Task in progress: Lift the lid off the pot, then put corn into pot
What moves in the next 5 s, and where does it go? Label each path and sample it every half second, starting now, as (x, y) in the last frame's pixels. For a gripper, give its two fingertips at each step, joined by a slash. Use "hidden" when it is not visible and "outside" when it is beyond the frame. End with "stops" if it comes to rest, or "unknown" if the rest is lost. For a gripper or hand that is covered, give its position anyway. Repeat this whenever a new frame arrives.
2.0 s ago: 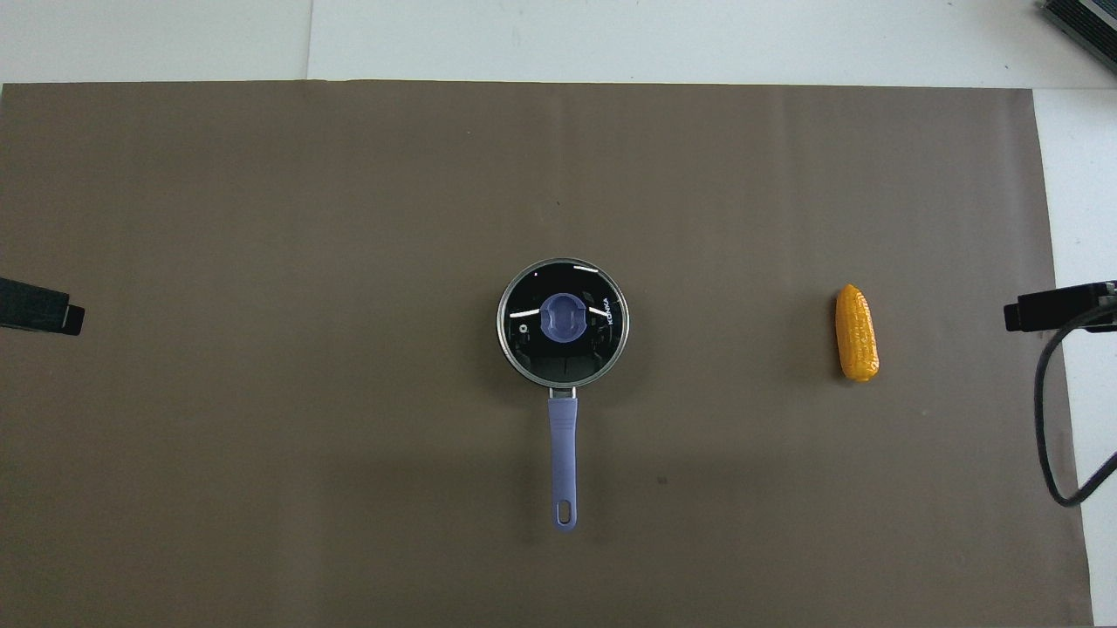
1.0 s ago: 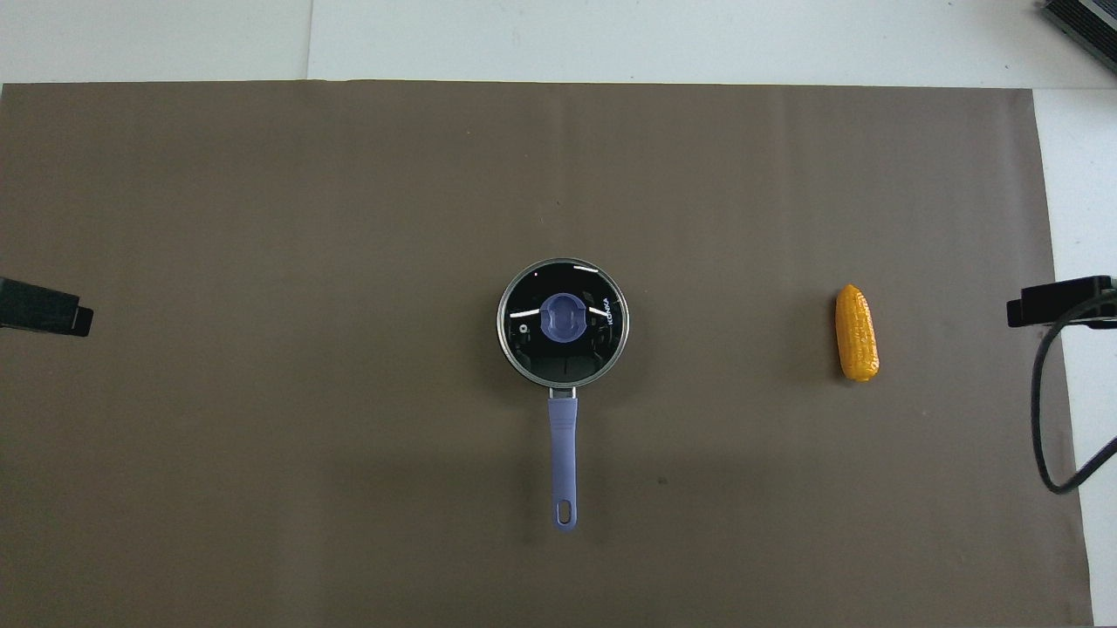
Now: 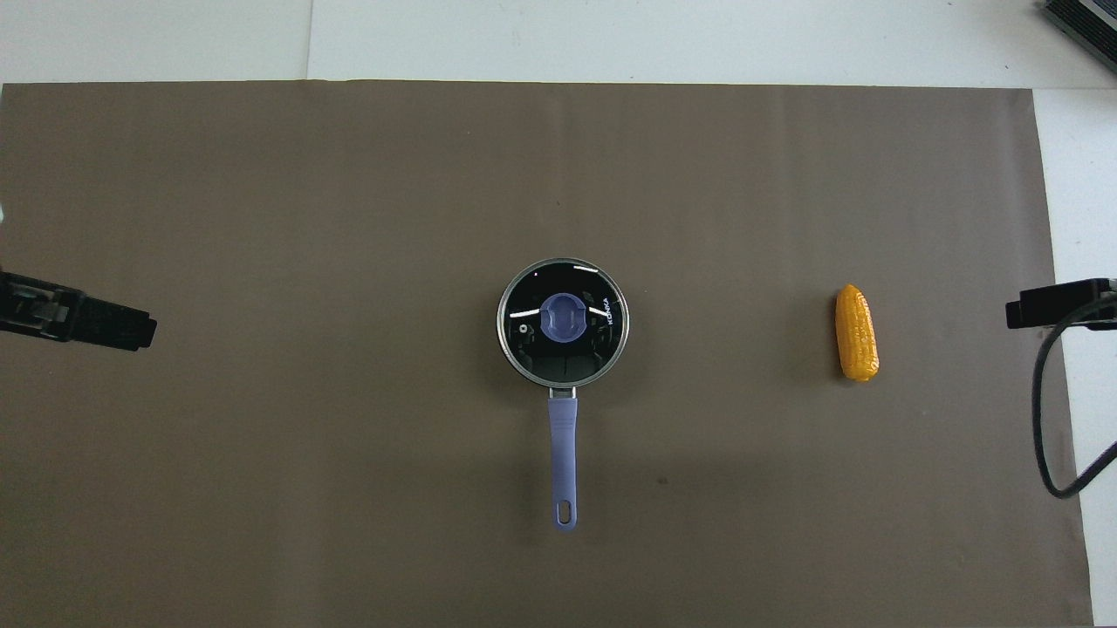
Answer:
glass lid with blue knob: (562, 321) (562, 321) (562, 321) (562, 321) (562, 321) (562, 321) (562, 321) (562, 321) (562, 319) (561, 313) (486, 296)
yellow corn cob: (855, 333) (855, 333) (855, 333) (855, 333) (855, 333) (855, 333) (855, 333) (870, 324) (932, 318) (956, 318) (948, 318)
robot's left gripper: (138, 331)/(28, 308) (152, 332)/(42, 308) (319, 327)/(227, 290) (493, 336)/(413, 308) (582, 337)/(511, 317) (594, 325)/(525, 311) (596, 323)/(527, 311) (592, 321)/(524, 312) (582, 317)/(538, 313) (581, 312)/(535, 306) (511, 282)/(459, 277)
robot's right gripper: outside/(1016, 315) (1111, 324)/(1011, 324) (982, 287)/(903, 287) (893, 282)/(829, 284) (882, 317)/(822, 318) (879, 321)/(821, 321) (859, 328)/(834, 328) (872, 312)/(846, 312) (943, 311)/(913, 309) (966, 311)/(934, 309) (959, 310)/(927, 309)

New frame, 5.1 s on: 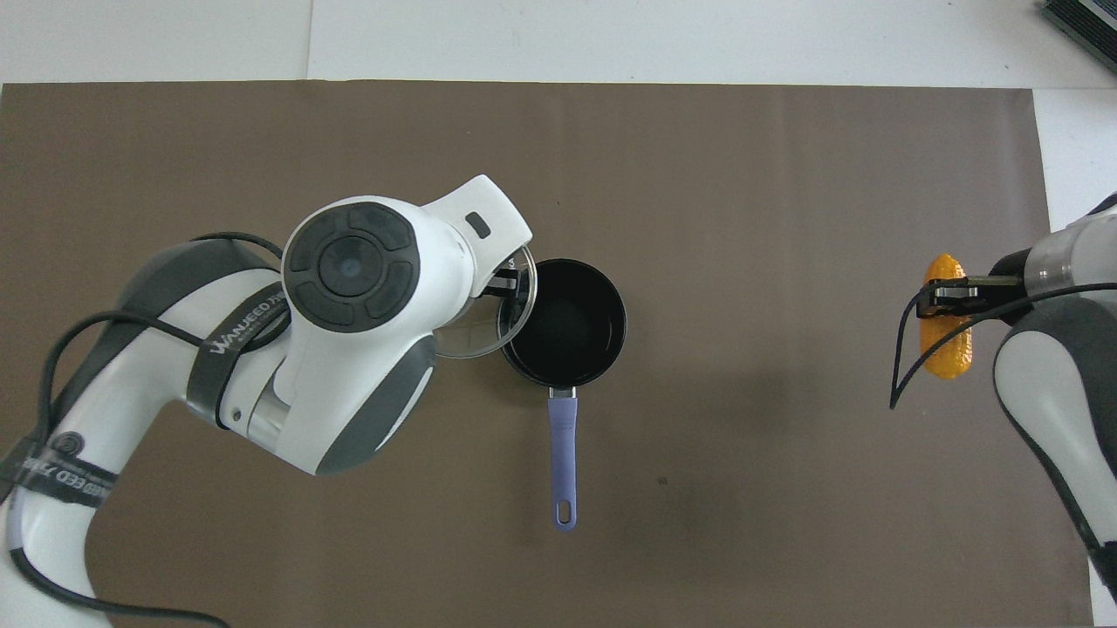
glass lid with blue knob: (471, 293) (332, 269) (261, 272) (243, 257) (228, 274) (238, 282) stops
yellow corn cob: (946, 318) (814, 326) (683, 314) (588, 322) (562, 328) (561, 329) (565, 326) (568, 319) (564, 328) stops
robot's left gripper: (484, 278)/(432, 273) (344, 261)/(296, 253) (265, 270)/(220, 258) (249, 256)/(208, 245) (232, 272)/(193, 260) (242, 282)/(206, 271) (243, 267)/(184, 247) (209, 269)/(130, 250) (119, 286)/(18, 263) (85, 320)/outside (87, 321)/outside
robot's right gripper: (952, 310)/(921, 308) (825, 321)/(794, 315) (692, 309)/(663, 301) (602, 319)/(574, 310) (576, 323)/(550, 317) (576, 326)/(550, 323) (575, 322)/(549, 323) (580, 310)/(554, 312) (589, 305)/(539, 308) (657, 243)/(590, 238) (830, 221)/(756, 213)

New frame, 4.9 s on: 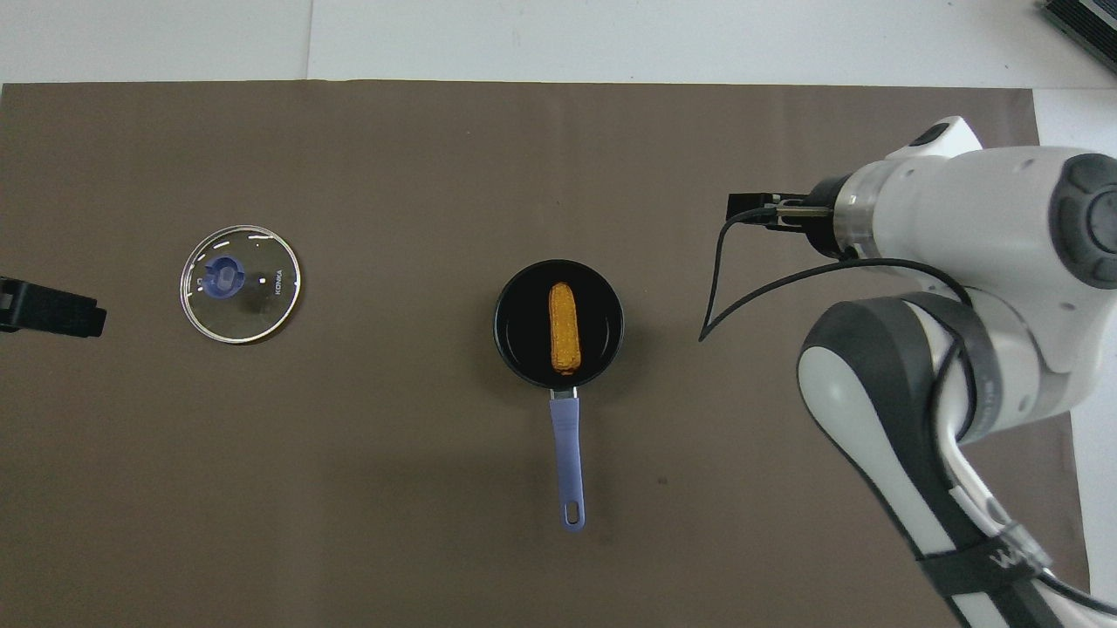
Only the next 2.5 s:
robot's left gripper: (87, 321)/outside (86, 321)/outside (85, 320)/outside (72, 319)/outside (63, 319)/outside (63, 319)/outside
robot's right gripper: (810, 218)/(737, 210) (965, 262)/(882, 255) (1055, 301)/(962, 293) (1067, 317)/(972, 310) (1087, 343)/(989, 335) outside/(1028, 355)

